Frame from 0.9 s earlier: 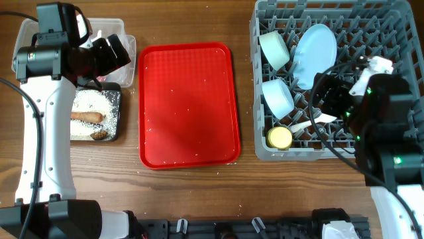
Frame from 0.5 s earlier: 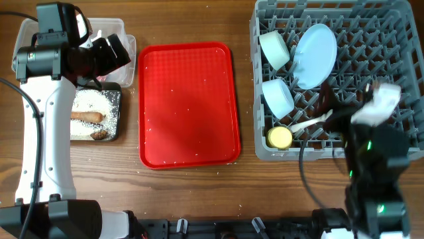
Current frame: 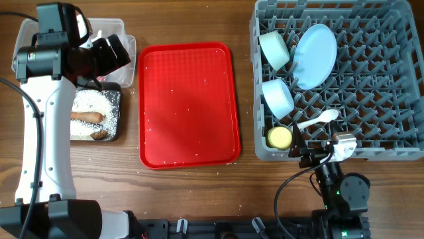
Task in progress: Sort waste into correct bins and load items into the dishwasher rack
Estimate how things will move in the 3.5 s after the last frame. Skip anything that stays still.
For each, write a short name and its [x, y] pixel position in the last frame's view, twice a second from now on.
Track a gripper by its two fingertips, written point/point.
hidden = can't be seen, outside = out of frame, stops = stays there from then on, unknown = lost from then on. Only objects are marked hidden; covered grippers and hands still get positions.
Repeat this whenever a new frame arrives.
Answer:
robot's left gripper: [95, 71]/[127, 54] [95, 71]/[127, 54] [95, 71]/[127, 54] [90, 70]/[129, 64] [111, 125]/[144, 124] [114, 126]/[147, 126] stops

